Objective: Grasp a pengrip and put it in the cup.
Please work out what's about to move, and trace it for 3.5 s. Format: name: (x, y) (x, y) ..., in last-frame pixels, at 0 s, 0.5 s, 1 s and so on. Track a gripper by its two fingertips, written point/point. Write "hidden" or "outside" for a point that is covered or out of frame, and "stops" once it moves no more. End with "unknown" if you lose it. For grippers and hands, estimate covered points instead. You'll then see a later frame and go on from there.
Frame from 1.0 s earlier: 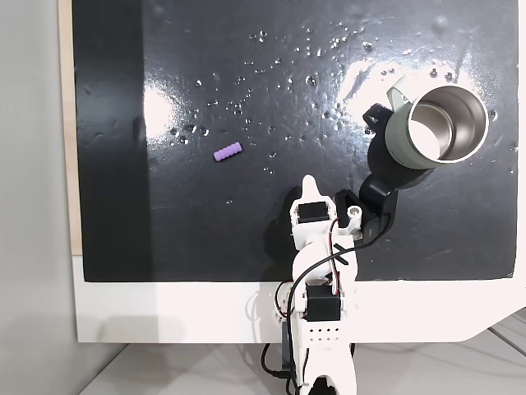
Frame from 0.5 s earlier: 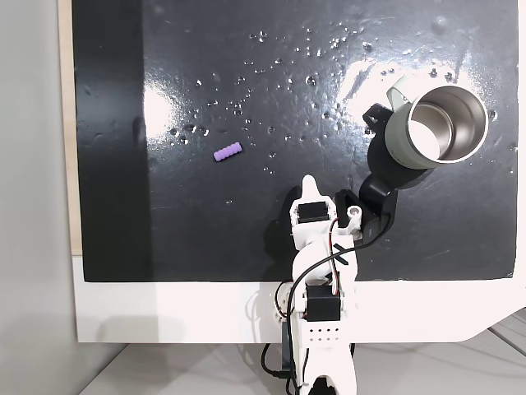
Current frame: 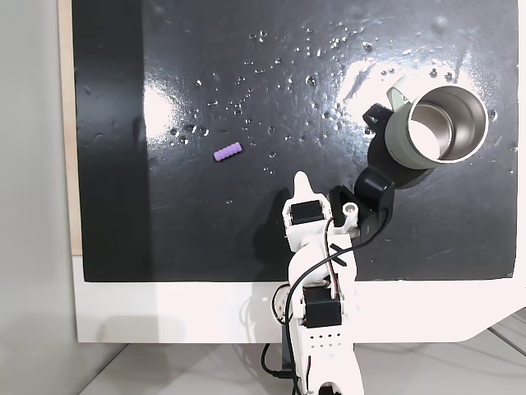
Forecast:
gripper: (306, 174)/(306, 174) (283, 157)/(283, 156) (267, 141)/(267, 141) (241, 153)/(241, 152) (236, 156)/(233, 140) (229, 160)/(226, 150) (243, 152)/(243, 151) (355, 142)/(355, 141)

